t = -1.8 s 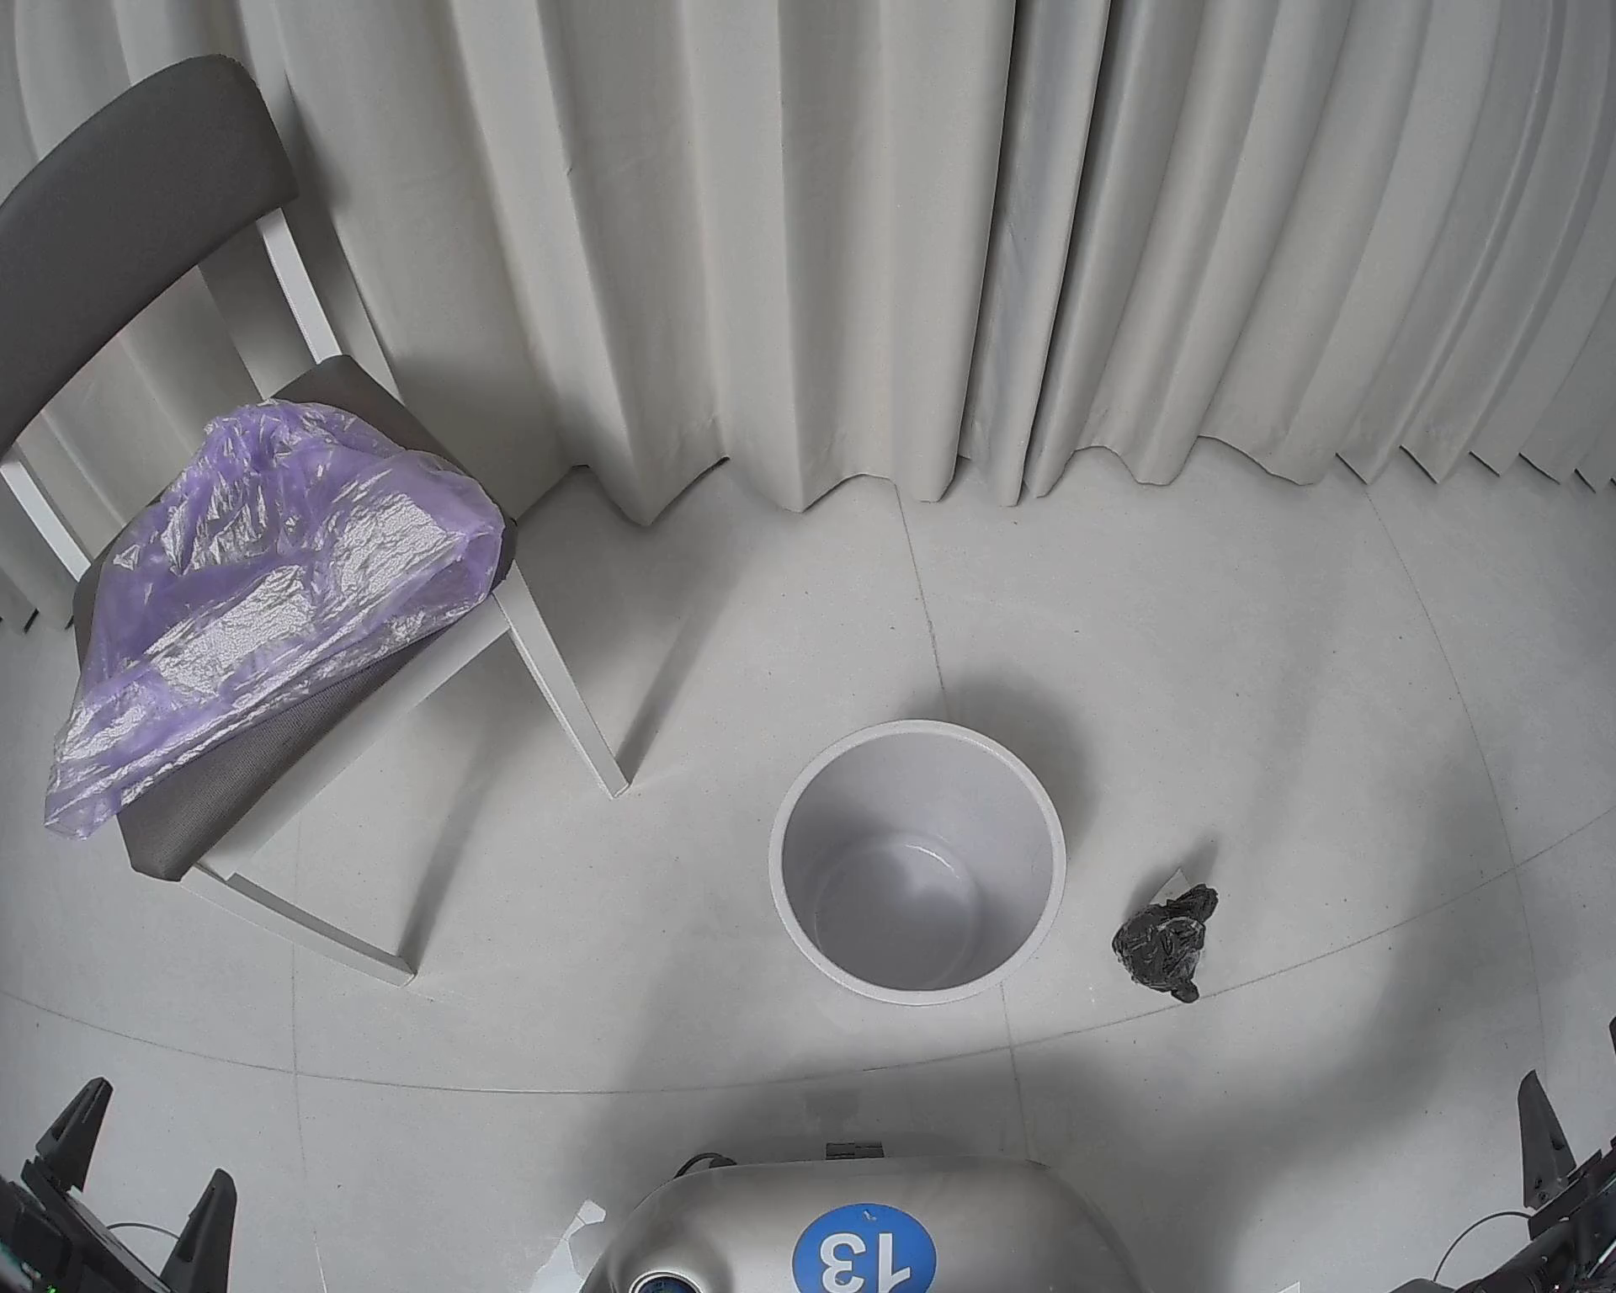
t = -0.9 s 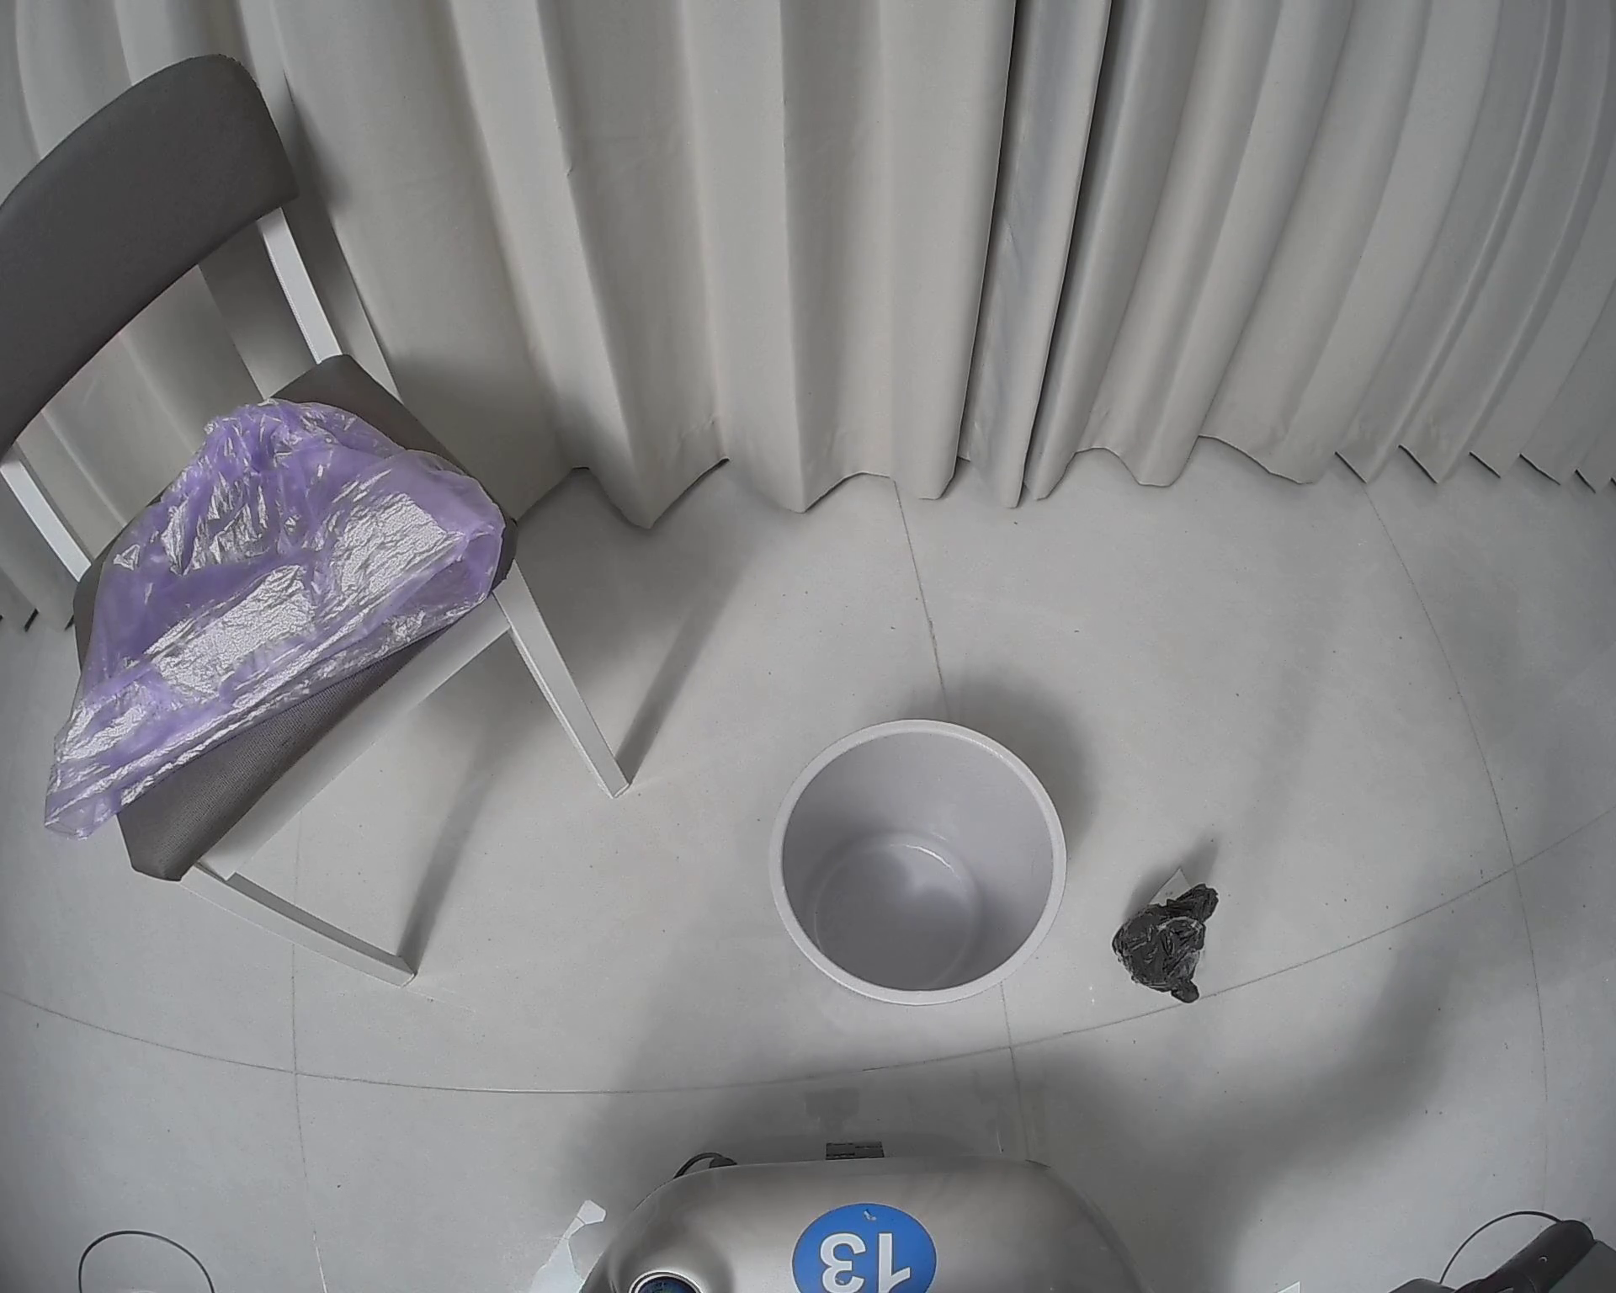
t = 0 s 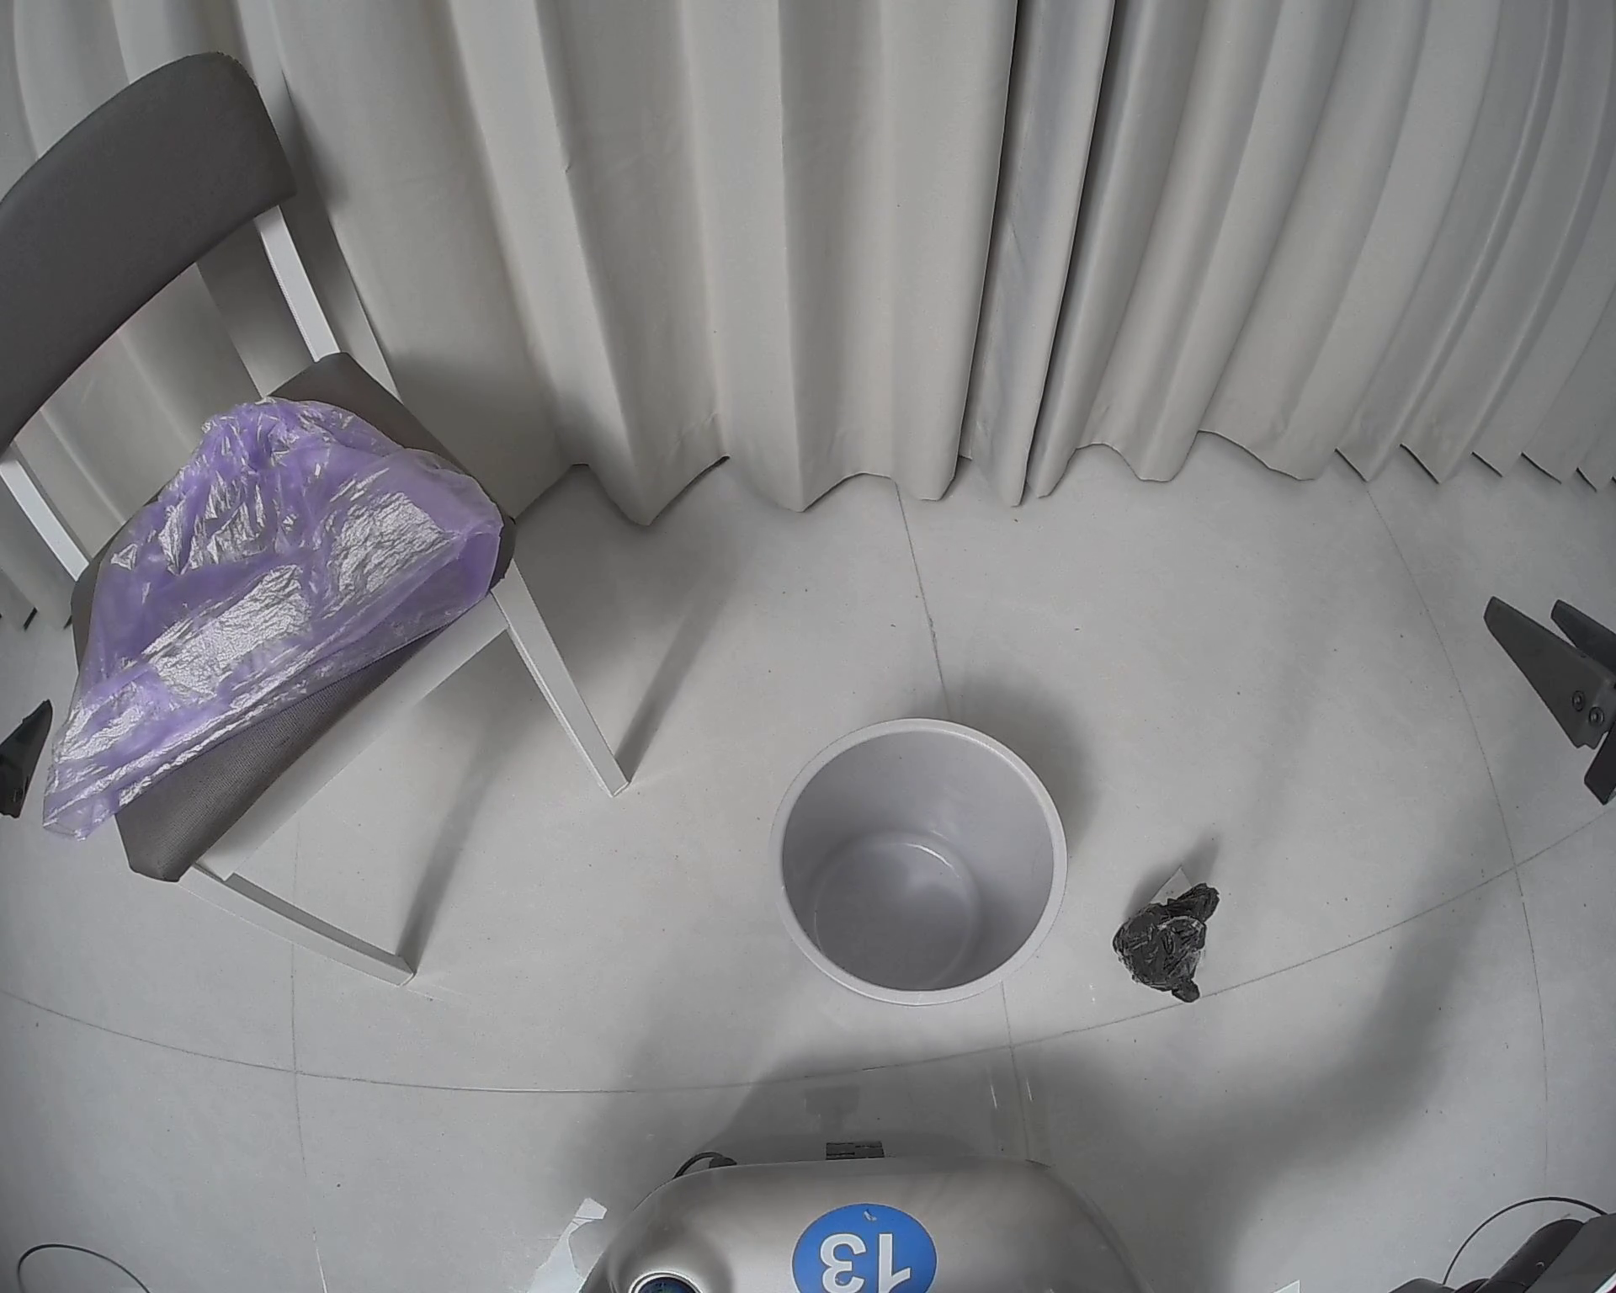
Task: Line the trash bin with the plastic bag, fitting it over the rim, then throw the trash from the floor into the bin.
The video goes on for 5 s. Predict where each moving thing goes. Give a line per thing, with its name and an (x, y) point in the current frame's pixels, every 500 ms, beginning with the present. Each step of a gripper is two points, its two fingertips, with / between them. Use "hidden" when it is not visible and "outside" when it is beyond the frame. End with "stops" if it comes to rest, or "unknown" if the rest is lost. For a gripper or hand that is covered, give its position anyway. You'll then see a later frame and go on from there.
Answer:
purple plastic bag: (268, 588) (268, 588) (268, 588) (268, 588) (268, 588) (268, 588) (270, 586) (270, 584) (285, 577) (303, 568) (344, 548)
robot's left gripper: outside/(48, 723) outside/(46, 786) outside/(68, 810) outside/(66, 854) (6, 810)/(81, 851) (15, 775)/(90, 793) (14, 729)/(89, 735) (60, 753)/(87, 755) (87, 767)/(90, 768) (101, 719)/(105, 719) (161, 635)/(165, 635)
robot's right gripper: (1491, 613)/(1552, 618) (1453, 625)/(1516, 641) (1425, 641)/(1492, 659) (1411, 651)/(1480, 670) (1411, 651)/(1480, 670) (1416, 646)/(1485, 667) (1422, 643)/(1490, 665) (1425, 642)/(1492, 664) (1425, 682)/(1492, 695) (1402, 803)/(1473, 789) (1390, 908)/(1471, 853)

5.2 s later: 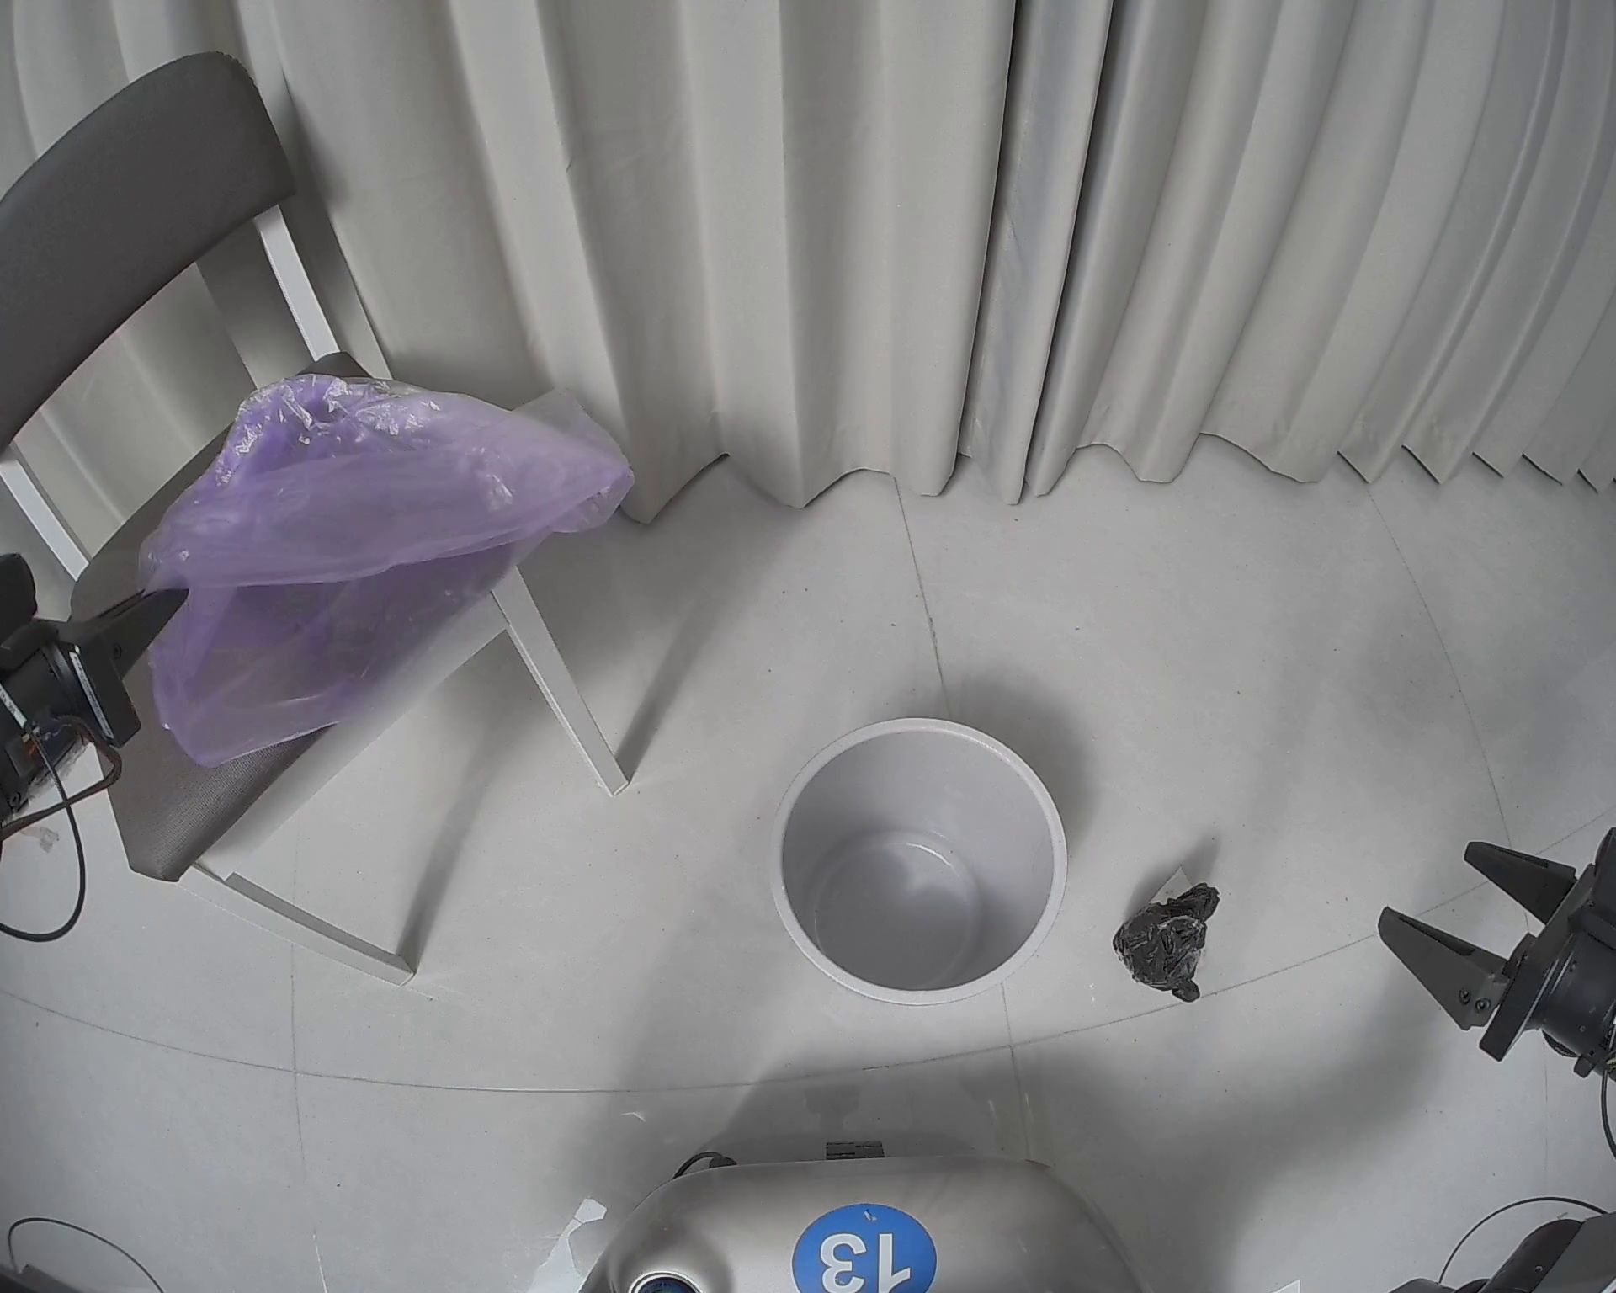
purple plastic bag: (361, 540) (435, 515) (540, 472) (689, 508) (770, 533) (737, 538) (688, 535) (658, 521) (660, 516) (663, 512) (662, 503)
robot's left gripper: (182, 597)/(186, 597) (270, 439)/(275, 438) (359, 294)/(364, 290) (471, 202)/(477, 196) (519, 160)/(526, 153) (520, 94)/(527, 85) (500, 73)/(507, 64) (465, 49)/(472, 39) (459, 46)/(465, 36) (429, 37)/(434, 26) (414, 28)/(420, 17)
robot's right gripper: (1387, 919)/(1467, 859) (1367, 931)/(1448, 859) (1338, 954)/(1421, 871) (1288, 998)/(1379, 899) (1231, 931)/(1324, 852) (1108, 925)/(1222, 864) (992, 826)/(1124, 794) (1007, 825)/(1137, 793) (998, 856)/(1131, 803) (1004, 839)/(1136, 791) (1021, 790)/(1151, 750)

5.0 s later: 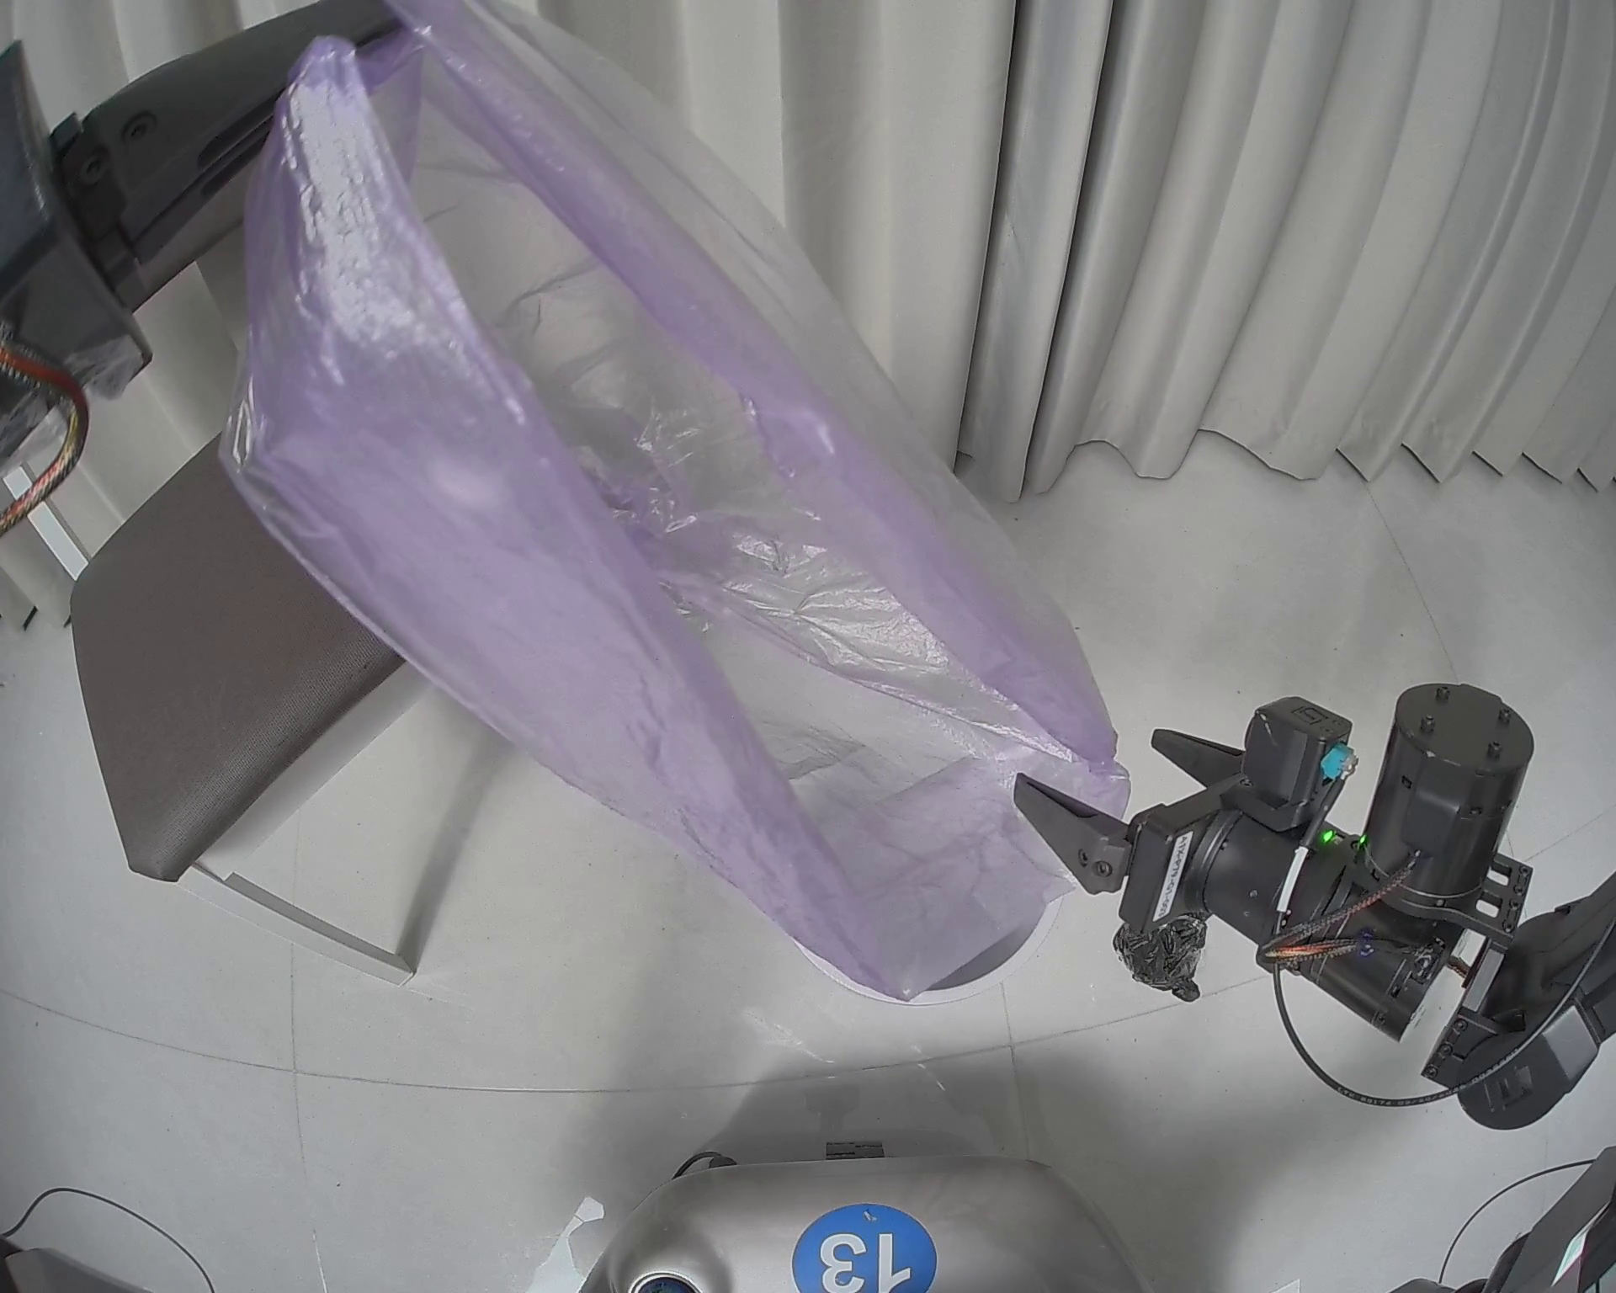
purple plastic bag: (662, 503) (624, 515) (641, 505) (625, 519) (619, 535) (689, 614) (869, 793) (998, 914) (1075, 970) (1104, 960) (1104, 937)
robot's left gripper: (414, 28)/(420, 17) (385, 23)/(390, 12) (387, 28)/(392, 17) (389, 37)/(393, 26) (388, 48)/(393, 38) (410, 207)/(415, 200) (594, 573)/(603, 575) (766, 763)/(777, 768) (872, 787)/(884, 792) (938, 809)/(950, 813) (939, 799)/(949, 803)
robot's right gripper: (1021, 790)/(1151, 750) (997, 821)/(1131, 768) (1017, 773)/(1151, 724) (967, 825)/(1104, 768) (986, 847)/(1042, 822) (1066, 849)/(1073, 846) (1206, 881)/(1212, 878) (1243, 934)/(1248, 928) (1295, 885)/(1300, 880) (1288, 912)/(1293, 909) (1295, 926)/(1300, 923)

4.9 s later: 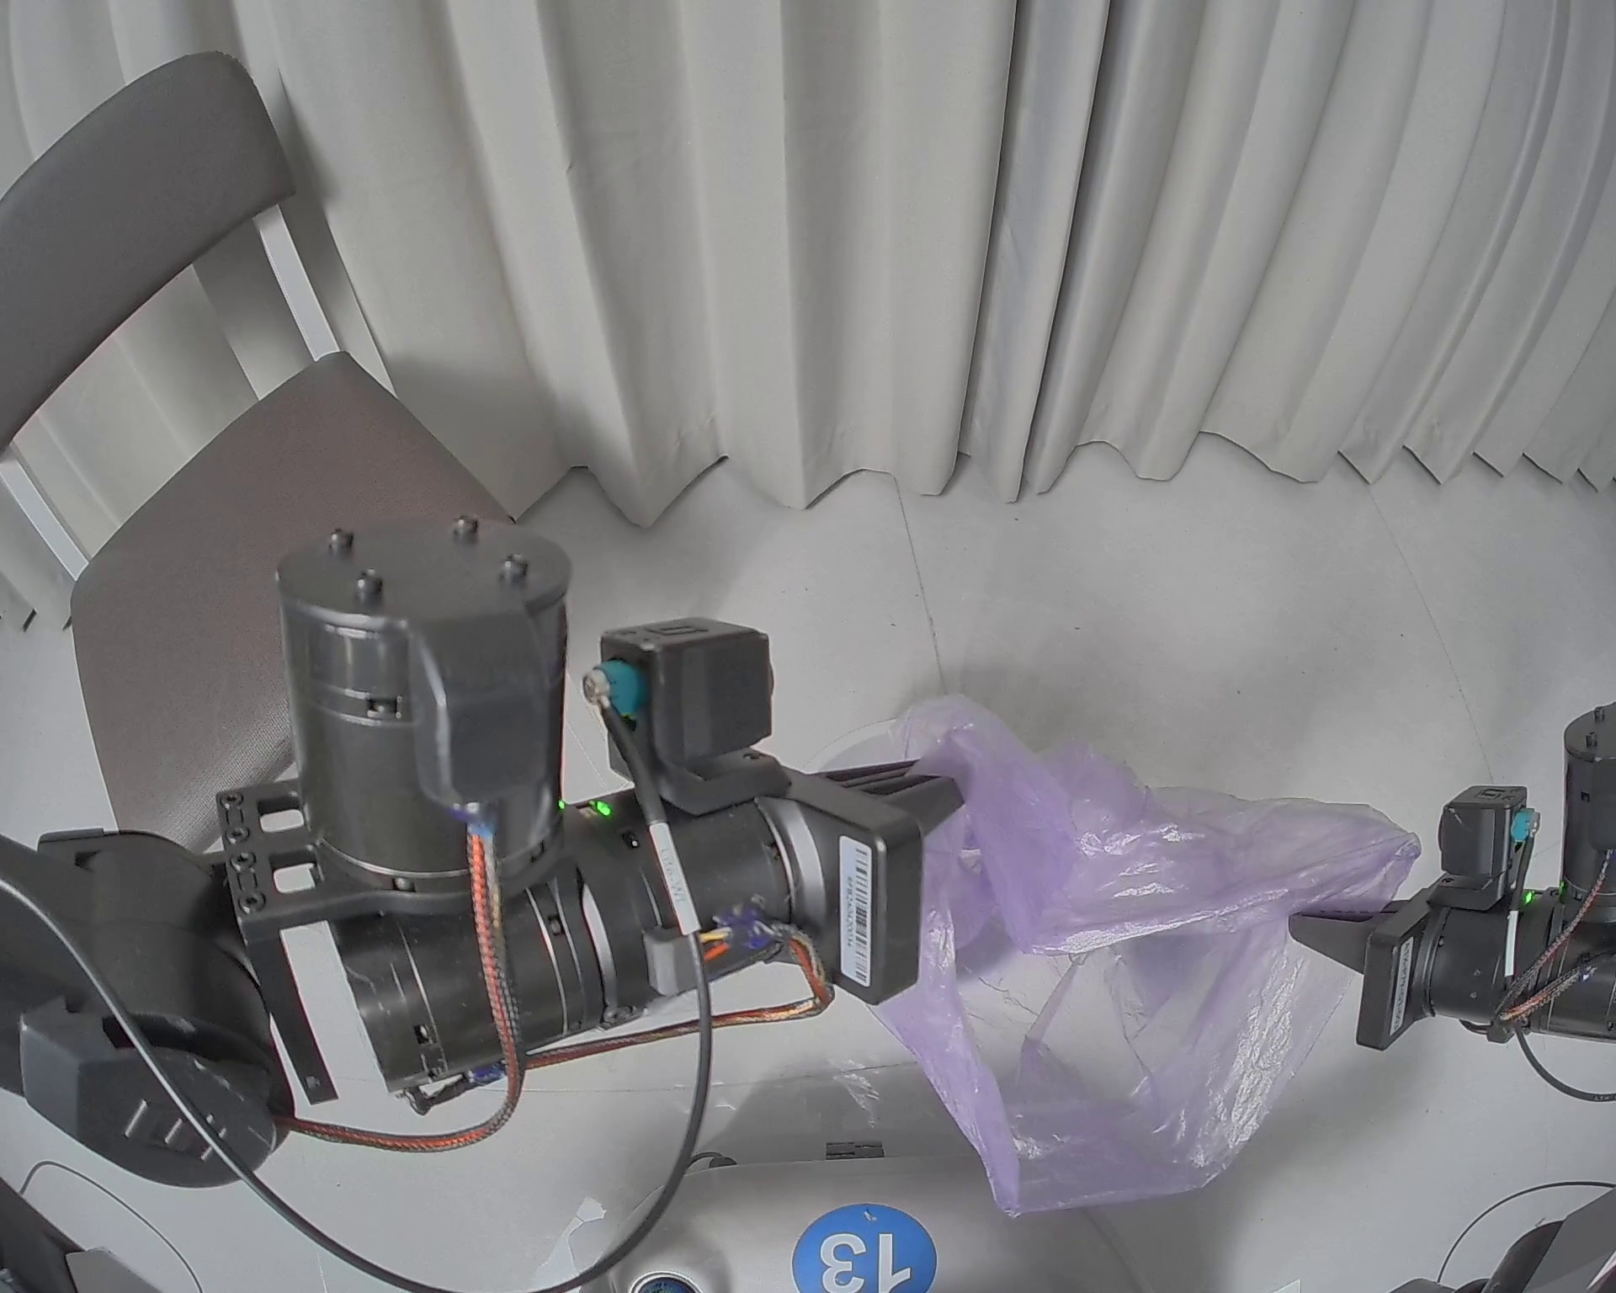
purple plastic bag: (1121, 939) (1036, 929) (977, 907) (972, 897) (952, 950) (975, 890) (972, 876) (951, 893) stops
robot's left gripper: (954, 796)/(964, 800) (811, 797)/(820, 800) (742, 782)/(750, 784) (781, 807)/(789, 810) (795, 810)/(803, 812) (890, 691)/(897, 690) (871, 699)/(878, 698) (801, 758)/(808, 757) (775, 777)/(781, 777) (790, 772)/(797, 772) (830, 755)/(837, 755)
robot's right gripper: (1295, 927)/(1300, 924) (1247, 829)/(1252, 828) (1175, 817)/(1180, 816) (1141, 853)/(1146, 853) (1105, 917)/(1110, 916) (1107, 847)/(1111, 847) (1143, 832)/(1146, 833) (1093, 866)/(1097, 867) (1106, 915)/(1110, 915) (1126, 926)/(1130, 925) (1128, 922)/(1132, 921)

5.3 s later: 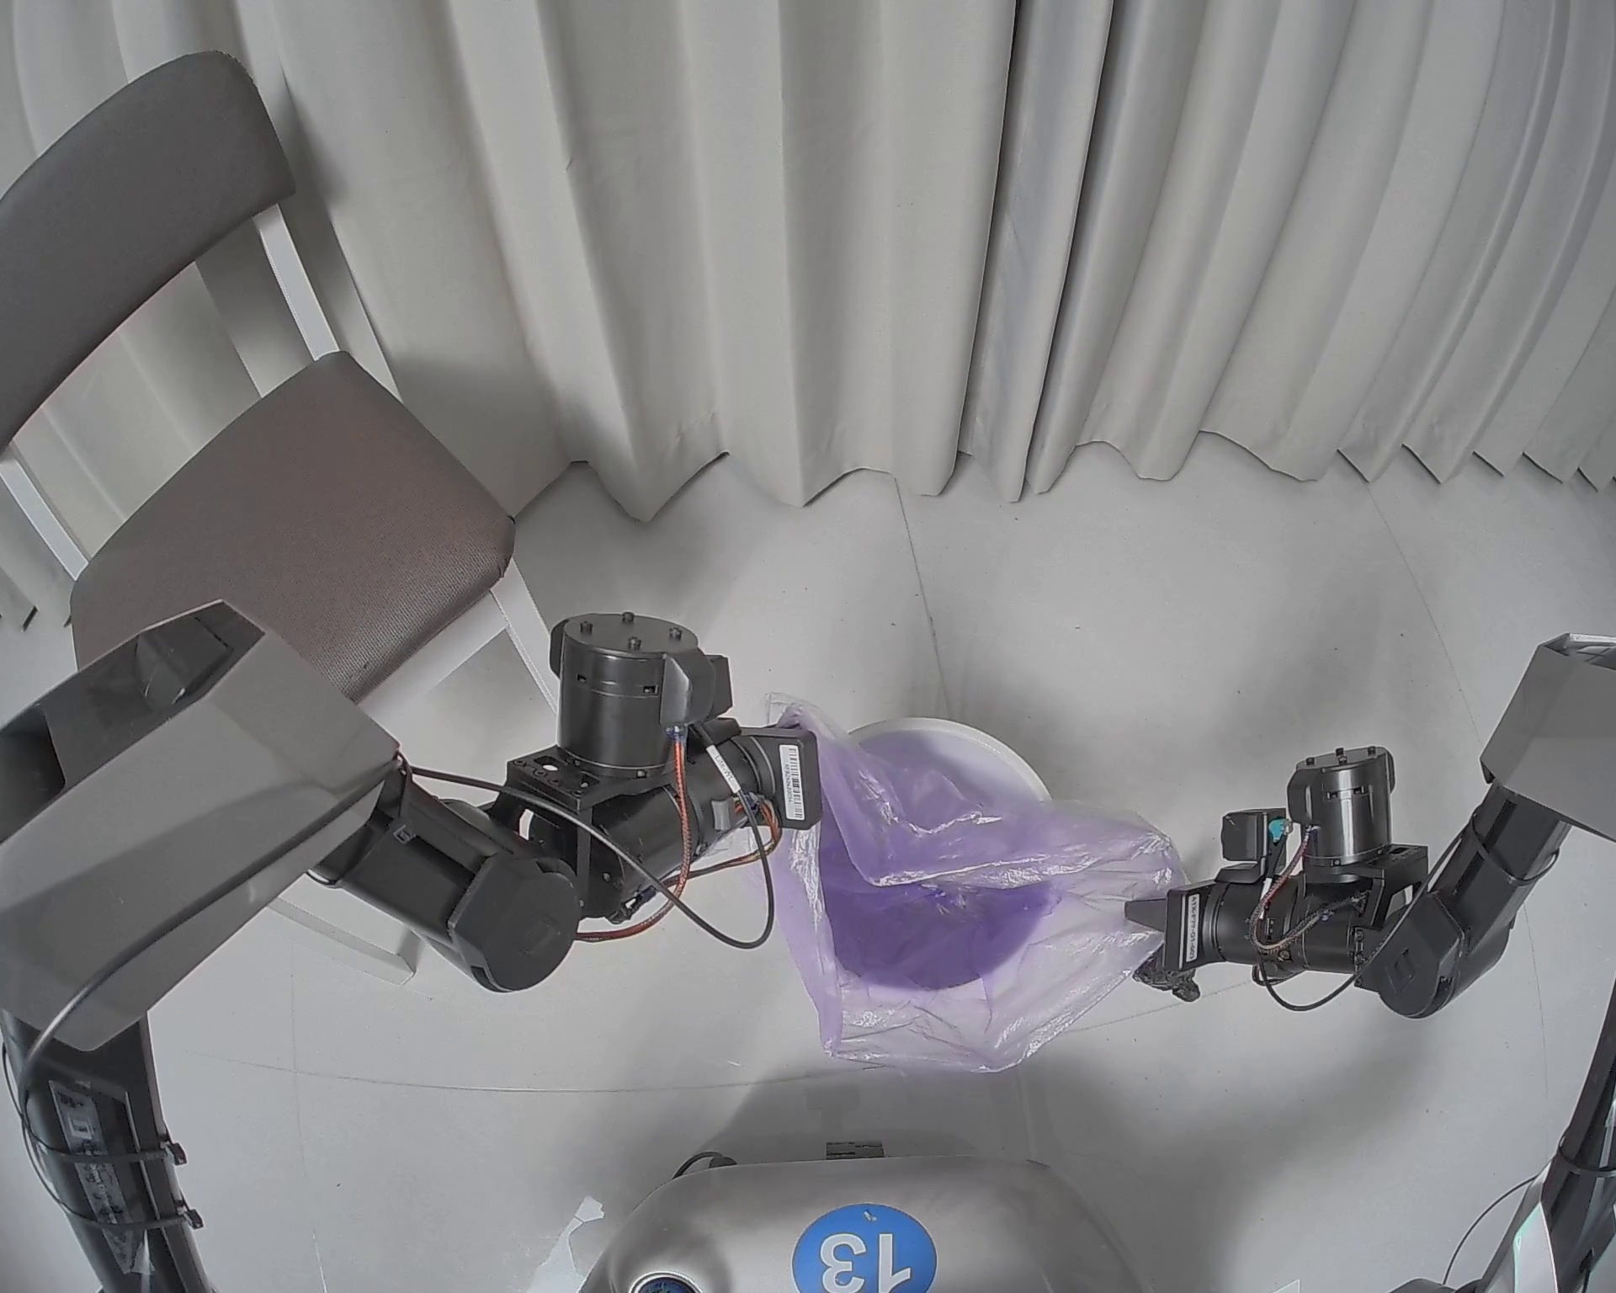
purple plastic bag: (954, 897) (944, 909) (934, 922) (923, 909) (912, 897) (901, 884) (906, 886) stops
robot's left gripper: (797, 743)/(804, 744) (783, 757)/(790, 758) (767, 811)/(774, 812) (767, 734)/(774, 735) (727, 681)/(733, 681) (694, 739)/(700, 738) (710, 748)/(716, 748) (729, 737)/(735, 737) (734, 748)/(741, 748) (666, 769)/(784, 763) (632, 771)/(751, 763)
robot's right gripper: (1128, 916)/(1132, 915) (1116, 918)/(1120, 917) (1103, 979)/(1107, 977) (1075, 925)/(1079, 924) (1063, 907)/(1068, 906) (1049, 928)/(1054, 927) (1089, 942)/(1094, 941) (1045, 960)/(1138, 927) (1010, 901)/(1118, 845) (896, 871)/(980, 773) (891, 930)/(951, 822)

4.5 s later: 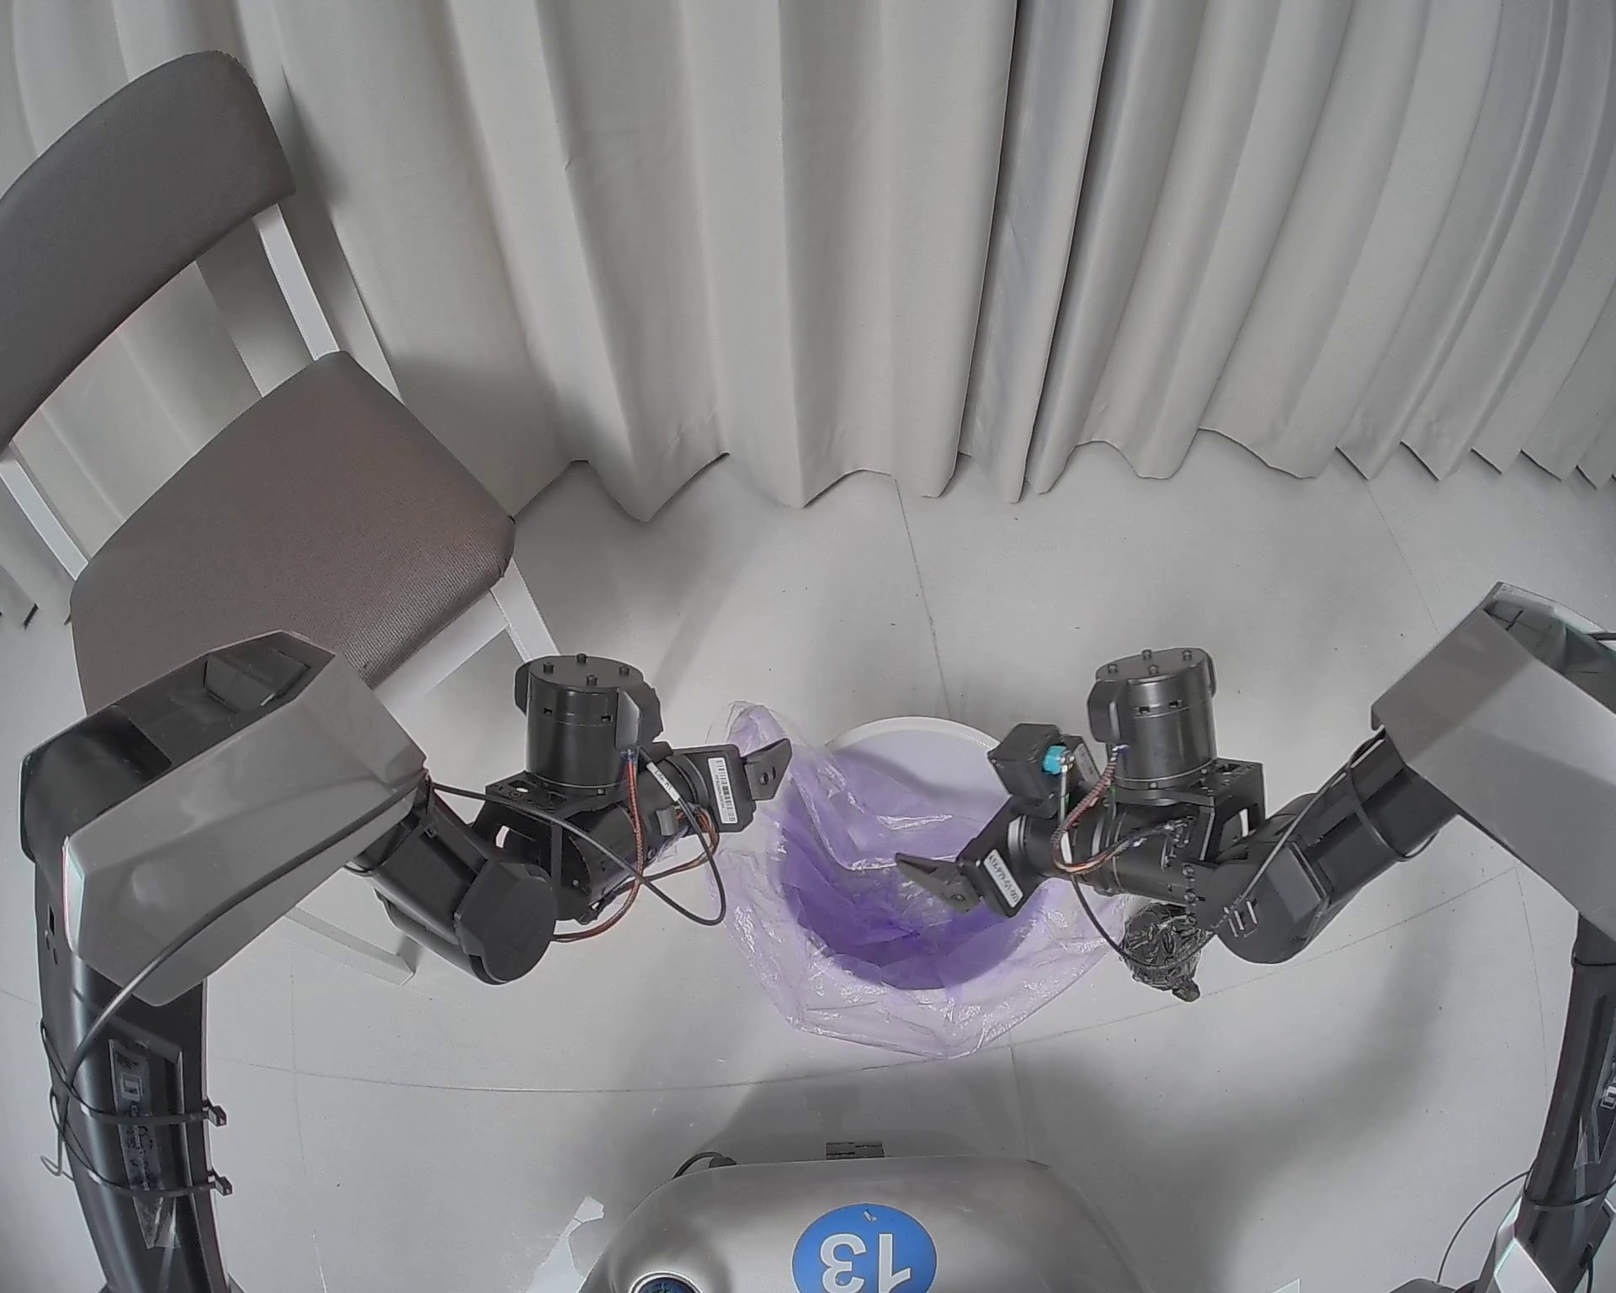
purple plastic bag: (917, 892) (914, 892) (911, 884) (911, 858) (914, 839) (915, 846) (917, 846) (917, 845) (919, 844) (912, 848) (908, 855)
robot's left gripper: (668, 767)/(786, 761) (634, 772)/(754, 765) (599, 768)/(717, 759) (563, 771)/(684, 760) (566, 772)/(688, 762) (637, 732)/(769, 742) (707, 714)/(832, 755) (718, 699)/(835, 732) (735, 684)/(848, 708) (731, 697)/(839, 719) (702, 717)/(807, 737)
robot's right gripper: (901, 865)/(988, 770) (890, 929)/(950, 821) (927, 830)/(930, 825) (994, 693)/(998, 688) (979, 681)/(1017, 647) (964, 700)/(1064, 655) (1064, 752)/(1160, 727) (1070, 777)/(1162, 755) (1075, 773)/(1164, 755) (1067, 791)/(1152, 773) (1065, 823)/(1148, 804)

